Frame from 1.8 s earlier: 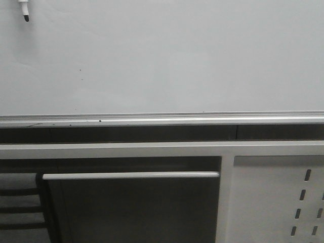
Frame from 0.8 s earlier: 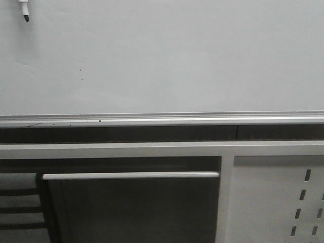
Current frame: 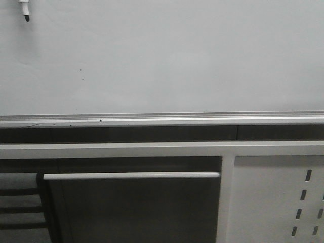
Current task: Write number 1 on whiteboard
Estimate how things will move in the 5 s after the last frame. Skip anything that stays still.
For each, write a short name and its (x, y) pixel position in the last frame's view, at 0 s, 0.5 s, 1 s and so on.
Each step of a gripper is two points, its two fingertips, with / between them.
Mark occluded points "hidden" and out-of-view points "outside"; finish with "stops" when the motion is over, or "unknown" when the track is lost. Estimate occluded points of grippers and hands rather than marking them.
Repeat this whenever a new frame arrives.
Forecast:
white marker with red magnet: (24, 7) (24, 7) (24, 7) (25, 7) (28, 7) (81, 17) (170, 46) (200, 45) (201, 50) (200, 52) (202, 44)
black gripper: outside outside outside outside outside outside (197, 46)/(191, 42) (208, 37)/(202, 33) (209, 44)/(203, 40) (208, 47)/(202, 43) (211, 35)/(205, 32)

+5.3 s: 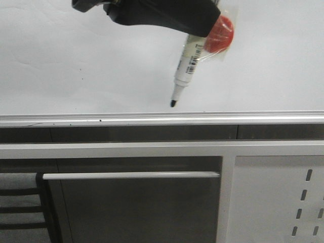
white marker with red magnet: (204, 36) (218, 24) (233, 11) (232, 7) (180, 8) (181, 14) (162, 20) (140, 16) (126, 17) (113, 18) (96, 14)

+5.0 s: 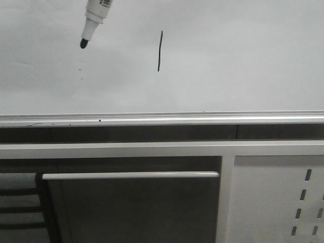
white marker with red magnet: (96, 14) (98, 14) hidden hidden (15, 4) (17, 4) (21, 6) stops

